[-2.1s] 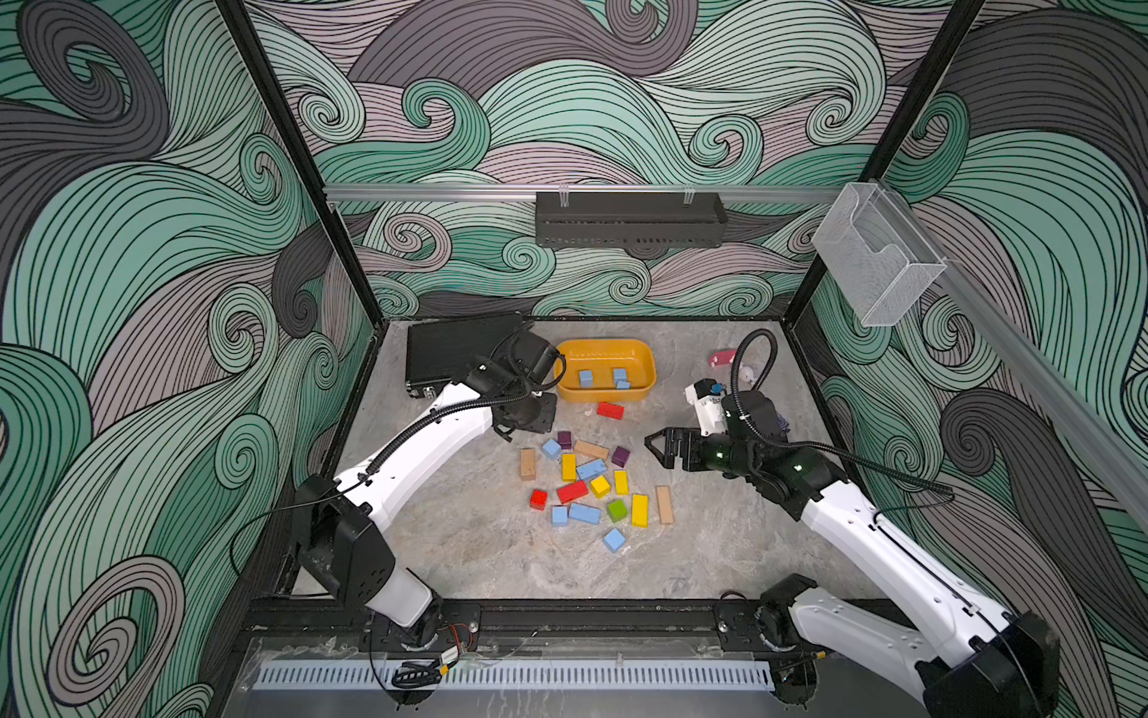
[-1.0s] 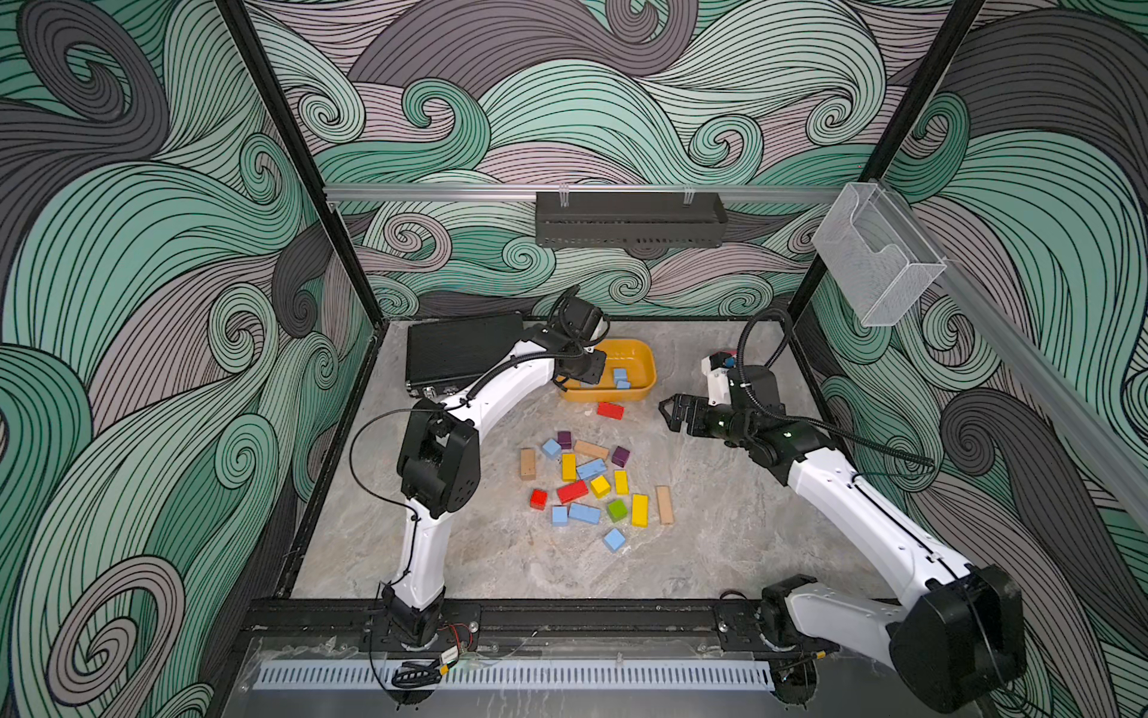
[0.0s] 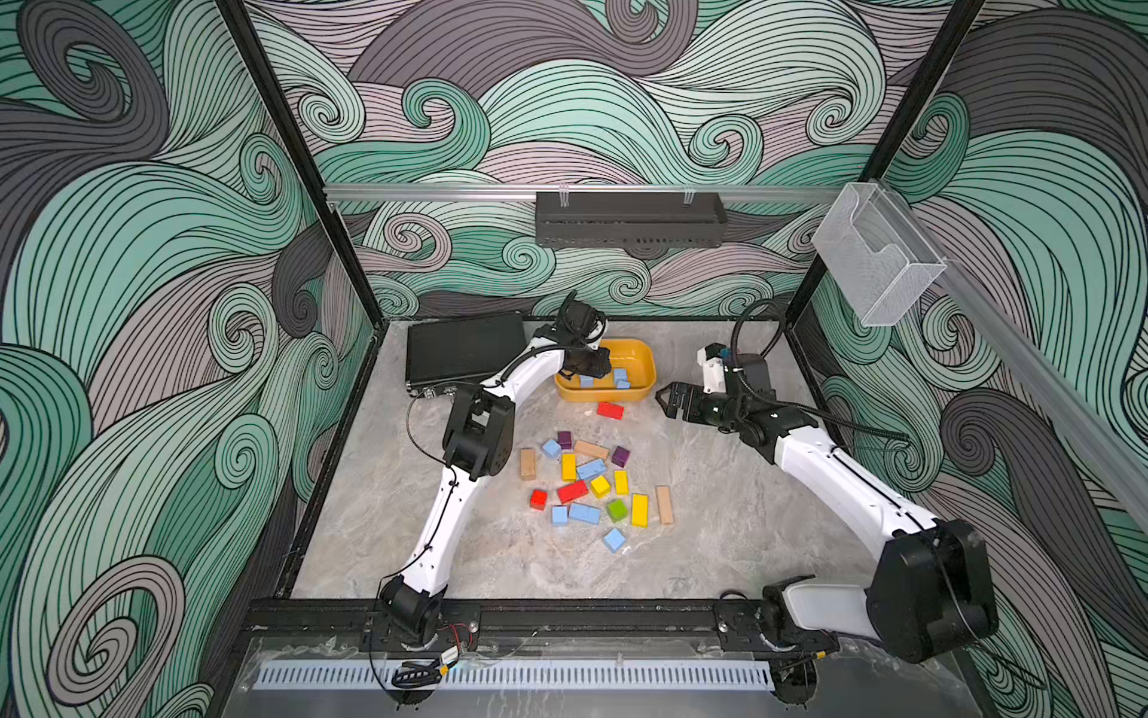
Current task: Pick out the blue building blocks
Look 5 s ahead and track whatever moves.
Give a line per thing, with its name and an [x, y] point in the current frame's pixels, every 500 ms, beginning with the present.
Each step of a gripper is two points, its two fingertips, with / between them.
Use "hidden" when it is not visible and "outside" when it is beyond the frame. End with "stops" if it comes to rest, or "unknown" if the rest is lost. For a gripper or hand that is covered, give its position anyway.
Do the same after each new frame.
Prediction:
robot's left gripper: [599, 367]/[609, 369] [599, 369]/[610, 371] [593, 370]/[615, 373] [587, 353]/[619, 356] [563, 351]/[603, 356] [536, 377]/[579, 387] [519, 419]/[561, 428] [517, 441]/[556, 449] [524, 445]/[560, 455] [537, 438]/[564, 449] [540, 441]/[560, 451]
robot's right gripper: [657, 395]/[694, 402] [658, 395]/[694, 402] [659, 395]/[695, 401] [664, 402]/[701, 405] [667, 417]/[704, 419] [662, 438]/[697, 438] [648, 465]/[680, 462] [643, 459]/[674, 458] stops

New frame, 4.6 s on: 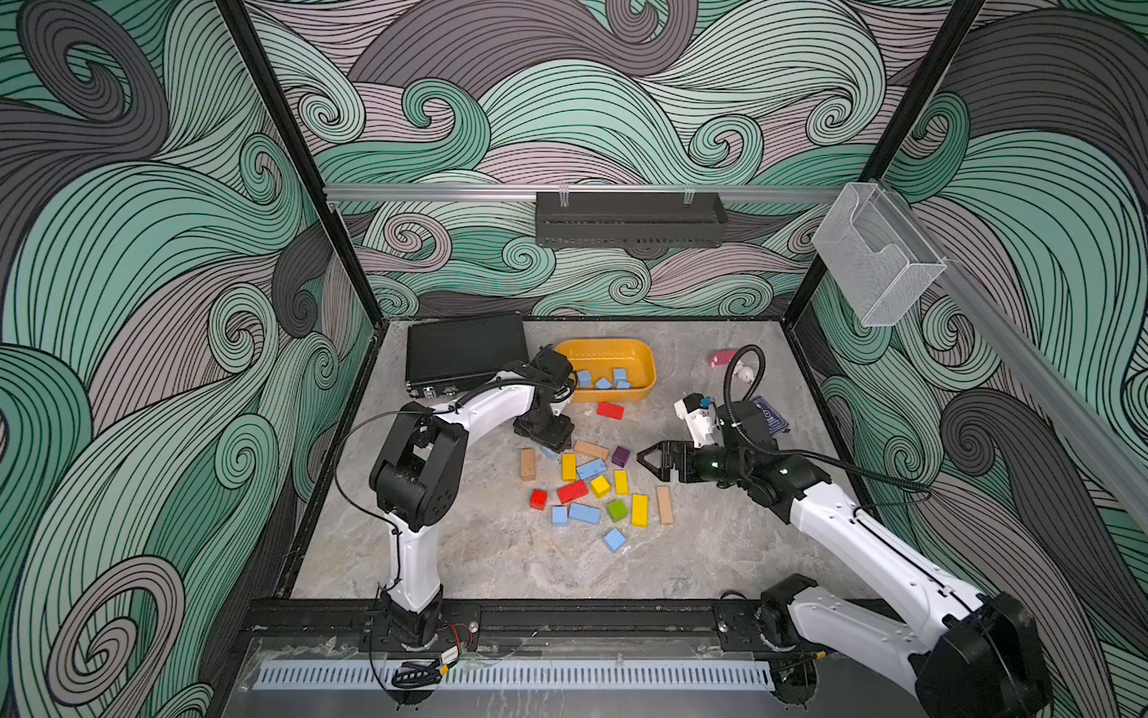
robot's left gripper: [538, 438]/[564, 449] [540, 443]/[560, 452] [543, 445]/[557, 452] [543, 447]/[557, 453] [544, 448]/[555, 453] [537, 438]/[549, 443] [551, 386]/[564, 391] [568, 365]/[580, 370] [587, 362]/[598, 366] [598, 360]/[608, 365] [596, 371]/[606, 375]
robot's right gripper: [638, 458]/[669, 458] [640, 456]/[672, 456] [641, 455]/[673, 454] [645, 456]/[677, 456] [645, 456]/[678, 456] [646, 445]/[679, 444] [645, 430]/[680, 430] [645, 412]/[680, 415] [652, 407]/[687, 412] stops

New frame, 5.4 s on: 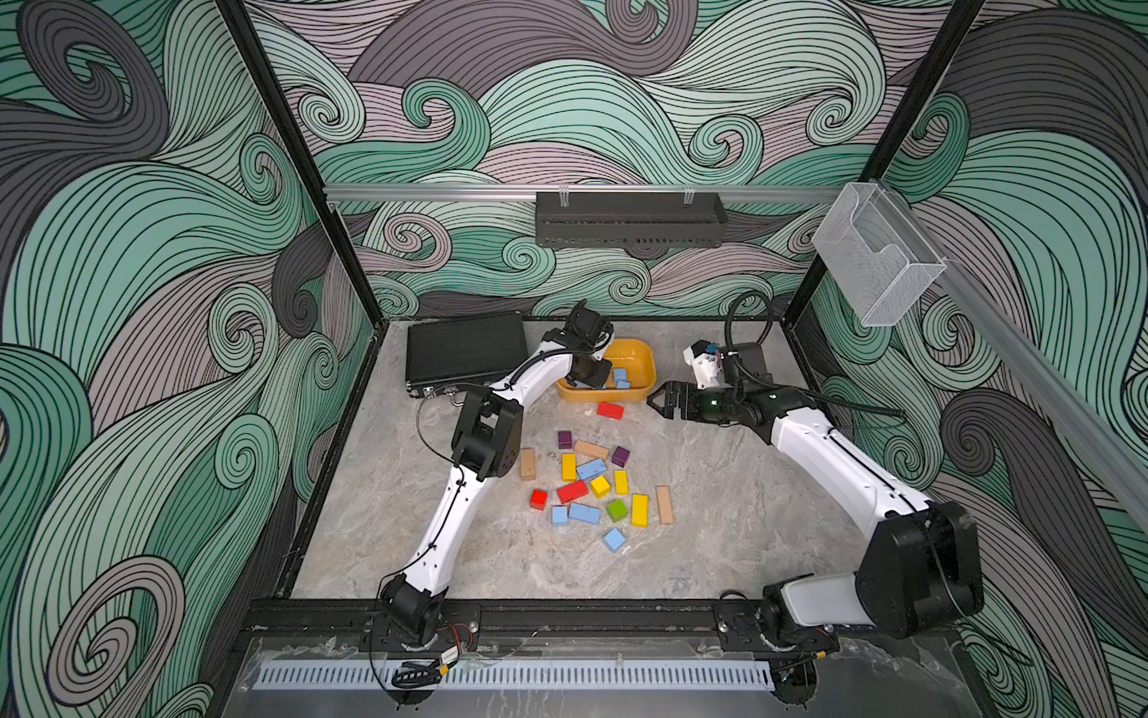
robot's left gripper: [594, 376]/[606, 380] [588, 373]/[612, 381] [580, 344]/[615, 352] [548, 366]/[587, 375] [522, 405]/[564, 411] [517, 451]/[561, 456] [518, 496]/[561, 496] [532, 512]/[572, 512] [543, 511]/[576, 512] [545, 514]/[570, 515] [545, 519]/[564, 520]
robot's right gripper: [649, 400]/[682, 405] [650, 400]/[684, 405] [664, 403]/[699, 407] [674, 428]/[711, 431] [668, 454]/[704, 454] [656, 480]/[692, 476] [652, 474]/[686, 469] [649, 465]/[682, 461] stops

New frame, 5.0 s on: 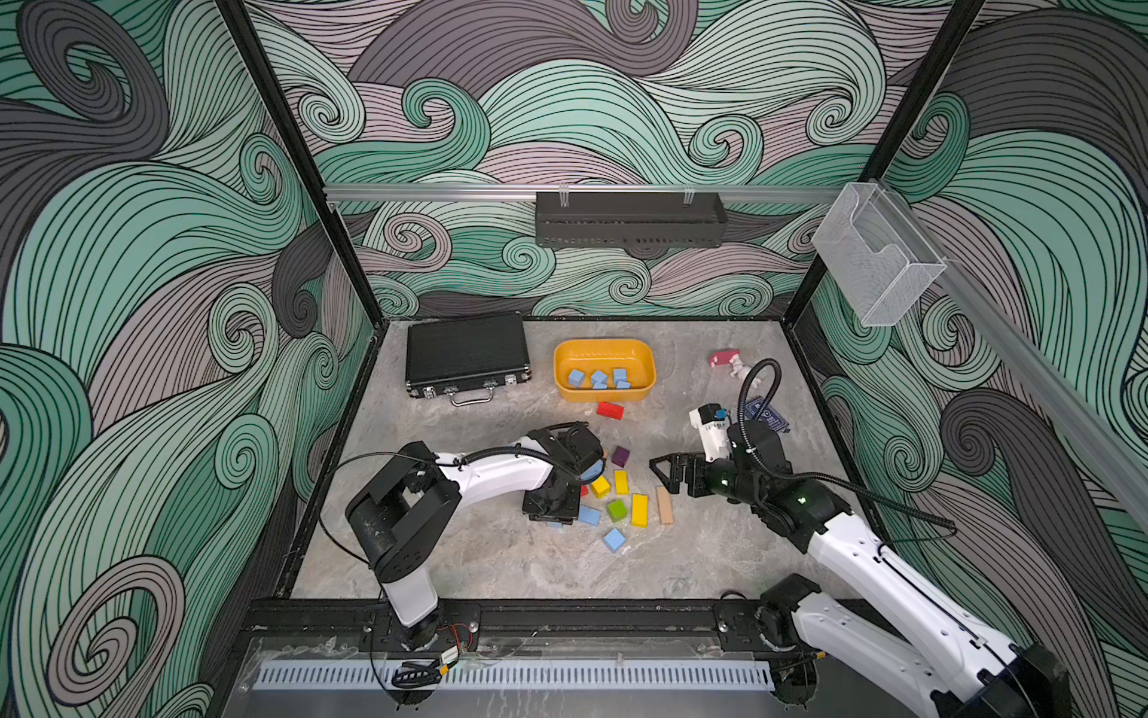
robot's left gripper: [545, 519]/[564, 521] [544, 517]/[558, 519] [552, 477]/[566, 479] [559, 420]/[573, 424] [570, 384]/[583, 387] [574, 366]/[587, 369] [575, 363]/[587, 365] [579, 381]/[590, 383] [583, 382]/[594, 384] [579, 382]/[598, 384] [572, 377]/[602, 379]
robot's right gripper: [650, 464]/[686, 461] [650, 459]/[686, 455] [651, 447]/[687, 441] [653, 433]/[691, 427] [655, 416]/[695, 414] [659, 405]/[699, 406] [655, 403]/[695, 404] [653, 402]/[691, 404] [652, 402]/[691, 404] [654, 406]/[693, 408] [662, 415]/[701, 415]

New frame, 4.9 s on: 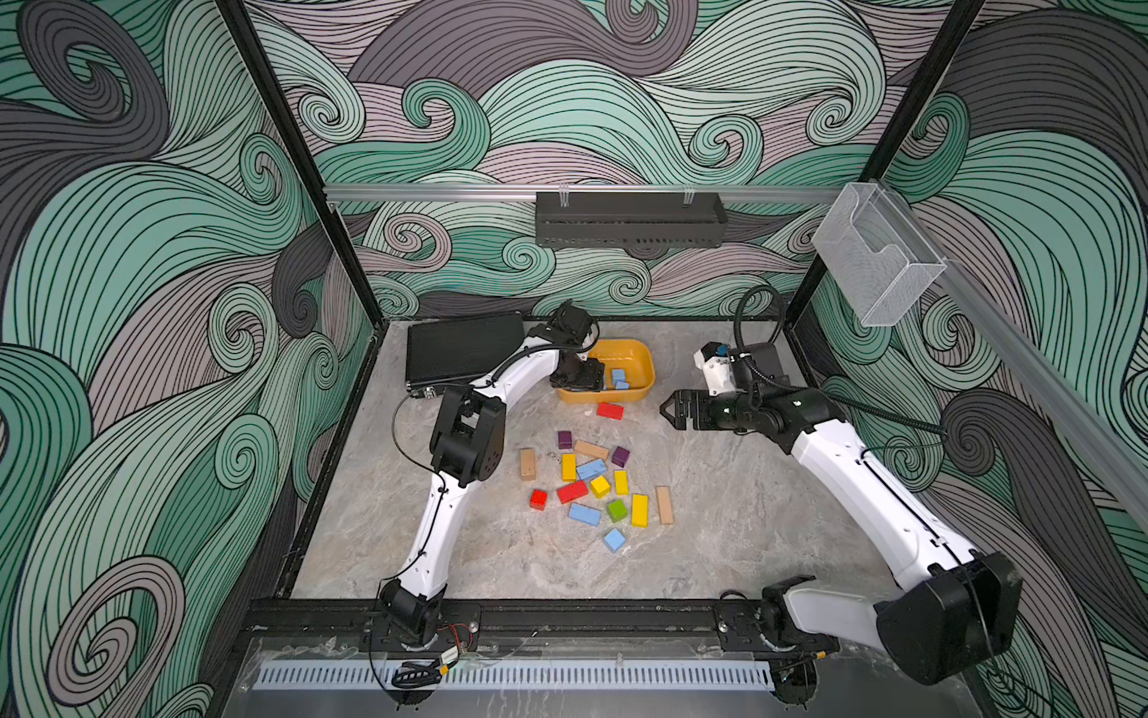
robot's left gripper: [573, 384]/[601, 386] [558, 356]/[596, 360] [517, 388]/[561, 396] [495, 422]/[540, 430] [480, 439]/[526, 446] [467, 441]/[514, 443] [463, 439]/[509, 438] [460, 442]/[506, 440] [460, 442]/[506, 440] [460, 442]/[506, 440] [462, 428]/[508, 429]
robot's right gripper: [662, 410]/[701, 411] [659, 438]/[699, 432] [659, 489]/[696, 474] [648, 532]/[683, 509] [618, 540]/[651, 514] [609, 543]/[637, 522] [605, 549]/[628, 530] [603, 547]/[623, 531] [609, 548]/[622, 538] [610, 548]/[622, 539] [599, 517]/[611, 508]

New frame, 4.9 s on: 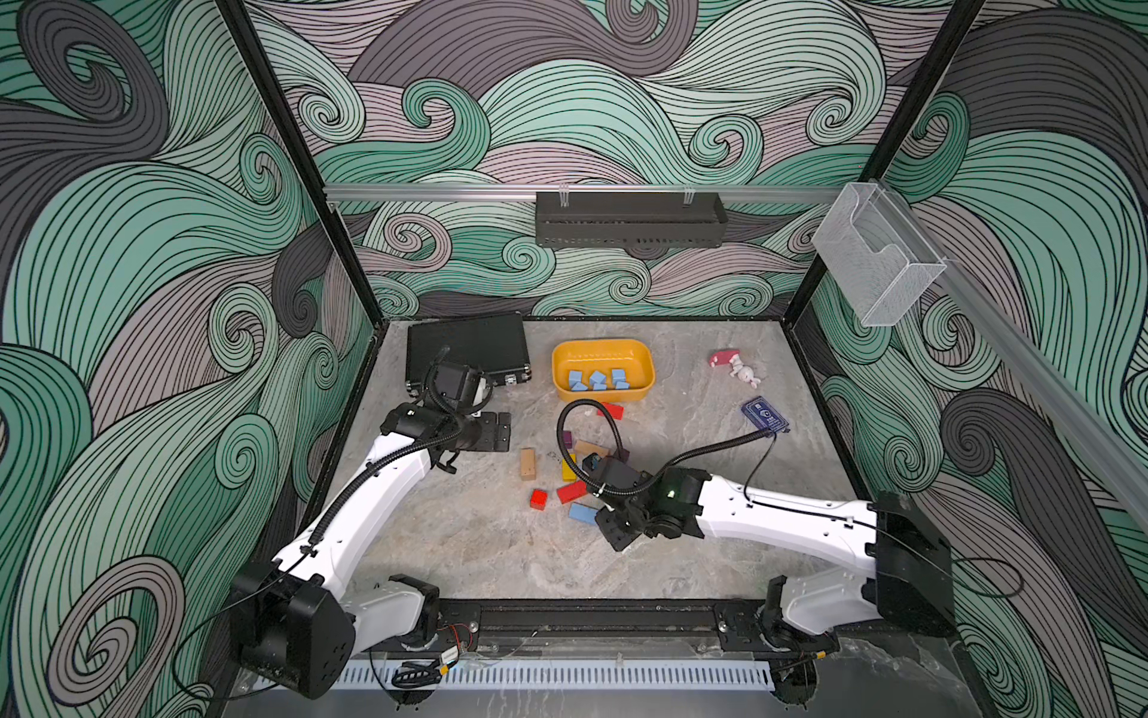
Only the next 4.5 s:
light blue cube: hidden hidden [633, 427] hidden hidden hidden hidden hidden hidden [606, 377]
robot's left gripper: [461, 432]/[507, 432] [469, 404]/[514, 411] [490, 383]/[532, 393] [507, 378]/[545, 387] [518, 381]/[554, 388] [523, 381]/[558, 387] [523, 387]/[558, 393] [520, 391]/[555, 398] stops
robot's right gripper: [603, 527]/[614, 518] [611, 463]/[623, 456] [628, 409]/[642, 405] [629, 382]/[641, 378] [629, 367]/[641, 364] [633, 368]/[644, 365] [633, 366]/[644, 363] [628, 371]/[639, 368] [619, 377]/[634, 374] [612, 374]/[632, 371]

